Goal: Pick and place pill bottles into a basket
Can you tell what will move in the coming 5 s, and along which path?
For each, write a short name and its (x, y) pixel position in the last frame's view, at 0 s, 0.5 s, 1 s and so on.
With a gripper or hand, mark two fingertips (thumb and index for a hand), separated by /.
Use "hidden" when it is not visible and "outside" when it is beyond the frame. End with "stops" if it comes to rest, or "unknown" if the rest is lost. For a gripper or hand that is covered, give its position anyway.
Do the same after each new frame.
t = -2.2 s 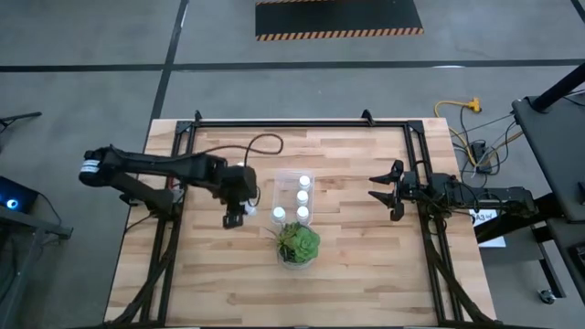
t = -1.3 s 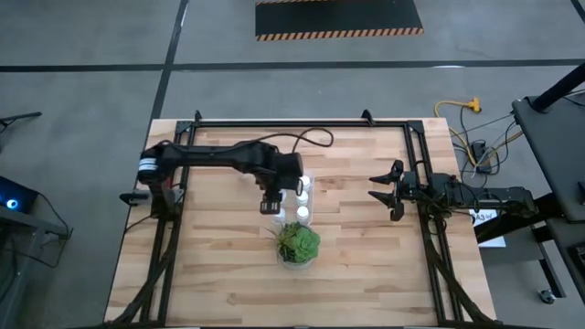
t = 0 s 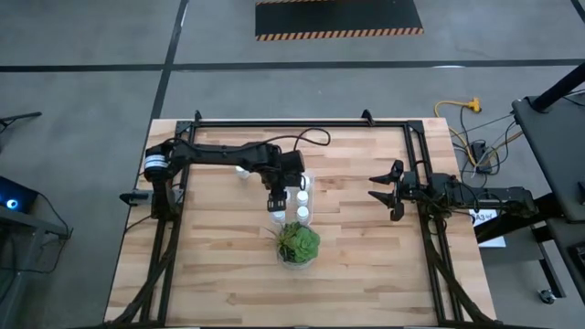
robot's left gripper: (284, 189)/(284, 197) (281, 191)/(281, 198) (279, 190)/(280, 202) (281, 178)/(281, 191) (259, 169)/(261, 181) (248, 154)/(252, 166) (244, 151)/(248, 162) (243, 156)/(247, 166) (240, 160)/(245, 170) stops

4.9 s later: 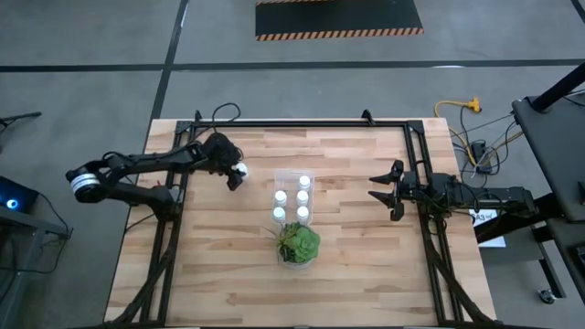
white pill bottle: (241, 171) (241, 170) (251, 159) (265, 162) (280, 169) (282, 180) stops
robot's left gripper: (240, 162)/(245, 171) (242, 161)/(247, 168) (252, 151)/(255, 156) (264, 151)/(267, 158) (283, 161)/(285, 168) (285, 171)/(287, 178) stops

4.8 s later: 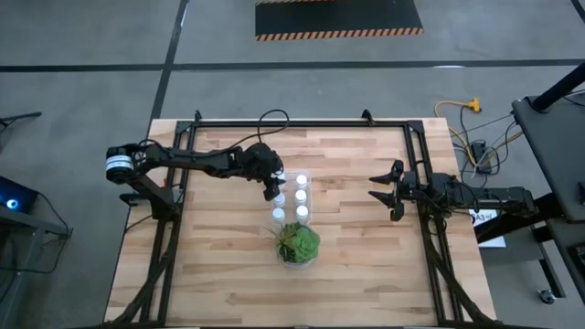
white pill bottle: (281, 181) (283, 185) (285, 189) stops
robot's left gripper: (282, 171)/(285, 179) (282, 171)/(286, 181) (282, 171)/(286, 181) (283, 175)/(286, 186) (284, 170)/(285, 182) (283, 172)/(285, 183) (284, 171)/(283, 183) (277, 175)/(272, 187) (289, 173)/(283, 184) (296, 183)/(290, 194) (297, 187)/(291, 198)

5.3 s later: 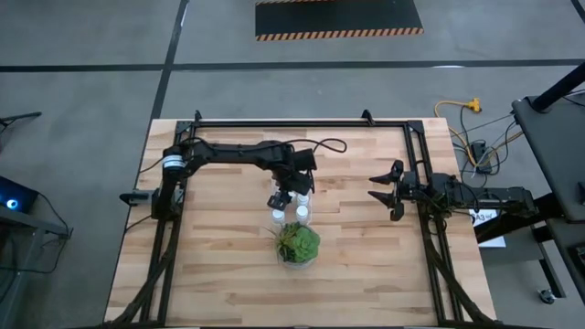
robot's left gripper: (296, 189)/(290, 200) (296, 190)/(291, 201) (296, 190)/(290, 201) (296, 190)/(291, 201) (292, 192)/(287, 202) (291, 190)/(286, 201) (291, 190)/(286, 200) (293, 187)/(288, 198) (290, 186)/(284, 197) (287, 182)/(280, 193) (282, 178)/(275, 188)

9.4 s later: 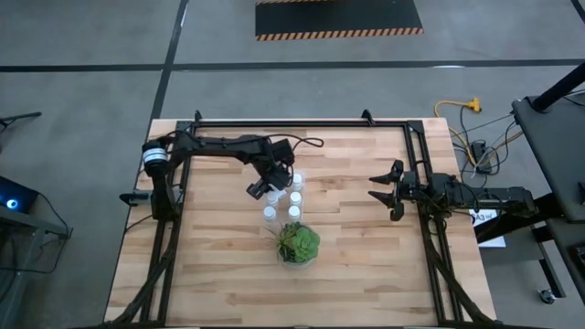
white pill bottle: (279, 190) (280, 190) (282, 189) (283, 188) (284, 185) (285, 184) (284, 180) (280, 173) (282, 163) (283, 168) (279, 185)
white pill bottle: (293, 213) (294, 213) (295, 213) (295, 209) (296, 202) (297, 200) stops
white pill bottle: (295, 198) (296, 198) (296, 197) (296, 195) (297, 189) stops
passerby's hand: outside outside outside (15, 240)/(26, 248) (76, 109)/(92, 112) (131, 30)/(140, 33) outside outside outside outside outside
robot's left gripper: (281, 182)/(275, 189) (283, 183)/(277, 190) (285, 182)/(279, 189) (285, 181)/(279, 190) (286, 180)/(279, 191) (287, 179)/(282, 186) (287, 173)/(282, 180) (287, 166)/(284, 174) (287, 154)/(287, 163) (285, 159)/(285, 167) (282, 183)/(278, 188)
robot's right gripper: (368, 191)/(369, 180) (368, 191)/(369, 180) (368, 191)/(369, 180) (368, 191)/(369, 180) (368, 191)/(369, 180) (368, 191)/(369, 180) (368, 191)/(369, 180) (368, 191)/(369, 180) (368, 191)/(369, 180) (369, 189)/(369, 178) (377, 176)/(376, 167)

